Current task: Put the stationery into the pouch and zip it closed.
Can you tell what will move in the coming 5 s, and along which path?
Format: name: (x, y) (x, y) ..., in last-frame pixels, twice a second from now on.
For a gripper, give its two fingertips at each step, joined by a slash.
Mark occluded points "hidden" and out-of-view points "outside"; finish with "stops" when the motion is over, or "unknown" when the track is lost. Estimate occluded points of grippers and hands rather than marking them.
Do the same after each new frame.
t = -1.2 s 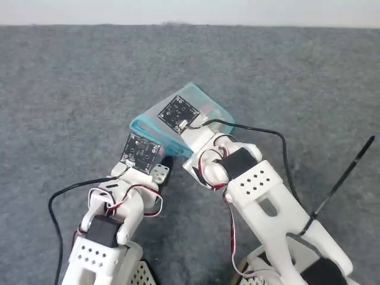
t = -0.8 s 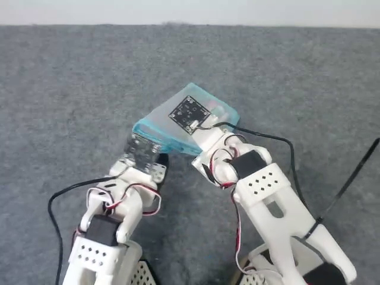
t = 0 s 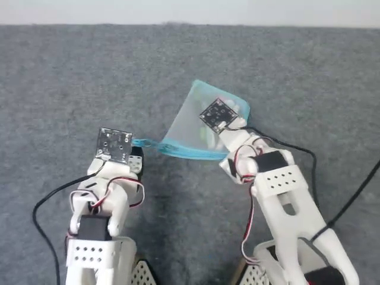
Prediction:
blue-trimmed mesh zipper pouch: (207, 125) (214, 123) (248, 126) (249, 118) (246, 125) (244, 135) stops
green pen: (202, 116) (208, 114) (243, 113) (246, 108) (244, 111) (243, 118) stops
light blue pen: (210, 126) (217, 124) (248, 127) hidden hidden (248, 132) stops
pink eraser: (220, 106) (224, 103) (262, 105) (265, 102) (265, 104) (262, 108) stops
green and white glue stick: (224, 115) (229, 113) (267, 116) (269, 112) (268, 115) (266, 120) stops
pastel highlighter: (227, 127) (235, 126) (270, 130) (271, 124) (270, 129) (268, 136) stops
left gripper: (132, 142)/(137, 143) (138, 145)/(142, 146) (137, 146)/(158, 148) (140, 147)/(160, 149) (141, 149)/(161, 152) (142, 153)/(161, 156) (143, 161)/(162, 164) (143, 169)/(162, 173) (142, 177)/(161, 181) (142, 180)/(160, 185) (142, 180)/(160, 185)
right gripper: (228, 151)/(232, 148) (239, 151)/(242, 148) (246, 161)/(251, 159) (248, 147)/(255, 144) (245, 152)/(265, 145) (253, 168)/(270, 161) (269, 180)/(284, 175) (273, 189)/(285, 185) (273, 192)/(284, 189) stops

